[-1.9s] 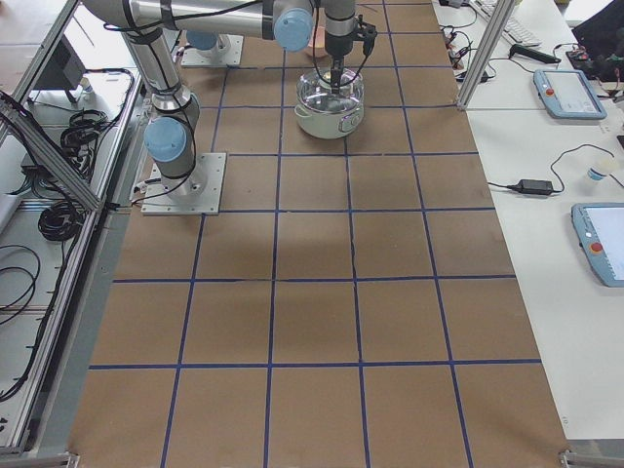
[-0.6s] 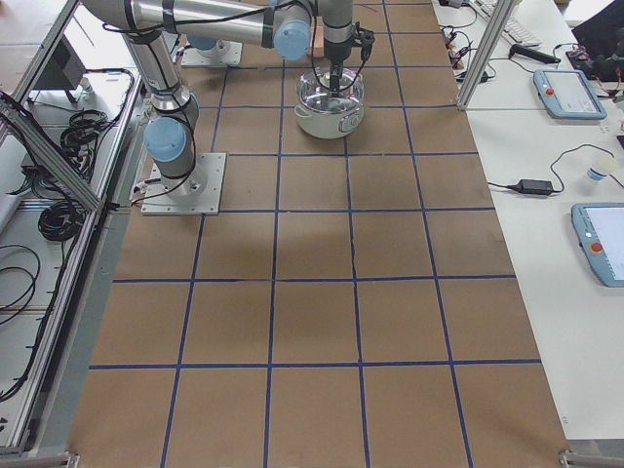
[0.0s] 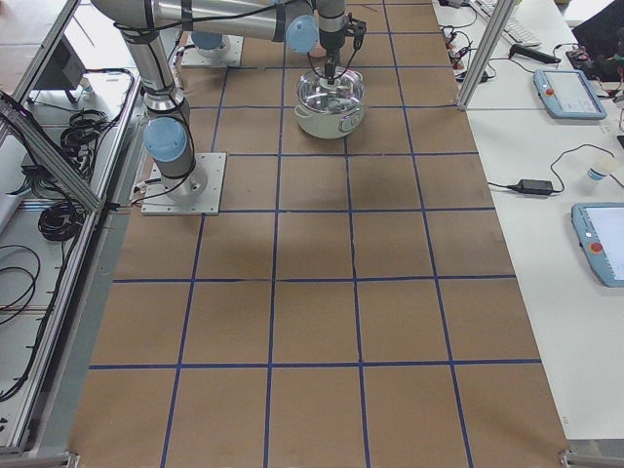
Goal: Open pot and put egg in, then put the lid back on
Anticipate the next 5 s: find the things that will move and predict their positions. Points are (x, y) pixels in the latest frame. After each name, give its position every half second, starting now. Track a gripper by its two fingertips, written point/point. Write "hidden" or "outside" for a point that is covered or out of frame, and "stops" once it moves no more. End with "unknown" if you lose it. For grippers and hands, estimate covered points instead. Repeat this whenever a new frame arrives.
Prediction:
glass pot lid: (331, 89) (331, 89) (331, 89) (331, 88) (335, 92) (343, 104) (351, 115) (353, 130) (352, 142) stops
robot's left gripper: (315, 1)/(320, 13) (311, 13)/(319, 25) (314, 23)/(324, 33) (314, 24)/(325, 34) (313, 24)/(326, 34) (314, 32)/(327, 40) (313, 36)/(326, 44) (312, 37)/(326, 45) (311, 38)/(325, 46) (311, 40)/(323, 48) (313, 45)/(320, 49)
robot's right gripper: (335, 64)/(331, 84) (334, 68)/(330, 86) (331, 71)/(328, 88) (331, 73)/(329, 86) (334, 73)/(332, 82) (345, 71)/(343, 81) (353, 96)/(353, 108) (354, 119)/(356, 131) (353, 124)/(355, 136) stops

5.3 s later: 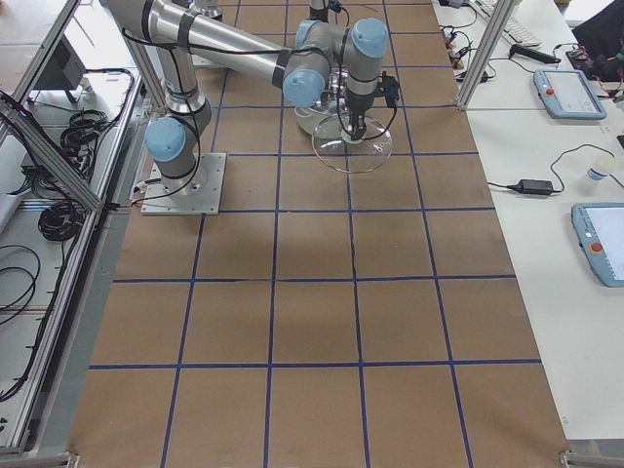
glass pot lid: (352, 144) (353, 145) (352, 146) (351, 147) (352, 148) (353, 146) (354, 144) (354, 142) (355, 141) (352, 126) (344, 95)
robot's left gripper: (313, 45)/(320, 49) (316, 42)/(323, 46) (317, 29)/(324, 34) (328, 22)/(335, 27) (338, 50)/(342, 56) (339, 68)/(339, 75) (334, 75)/(333, 83) (338, 62)/(337, 74) (335, 13)/(337, 27) outside outside
robot's right gripper: (353, 126)/(355, 139) (353, 126)/(356, 139) (354, 127)/(356, 140) (353, 128)/(355, 141) (353, 130)/(355, 143) (354, 129)/(356, 141) (355, 127)/(356, 139) (354, 127)/(356, 139) (354, 124)/(358, 137) (353, 114)/(355, 126) (344, 79)/(345, 91)

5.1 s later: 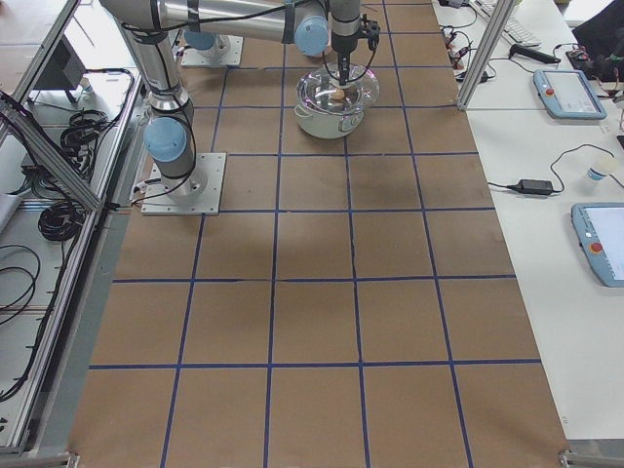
glass pot lid: (342, 88) (339, 84) (337, 81) (334, 80) (331, 82) (328, 84) (328, 84) (328, 85) stops
robot's right gripper: (342, 73)/(343, 85) (339, 61)/(339, 72) (336, 62)/(336, 73) (332, 68)/(331, 78) (331, 68)/(330, 78) (328, 68)/(327, 78) (328, 69)/(328, 79) (329, 69)/(328, 79) (329, 67)/(328, 80) (343, 68)/(343, 82) (351, 72)/(350, 88)

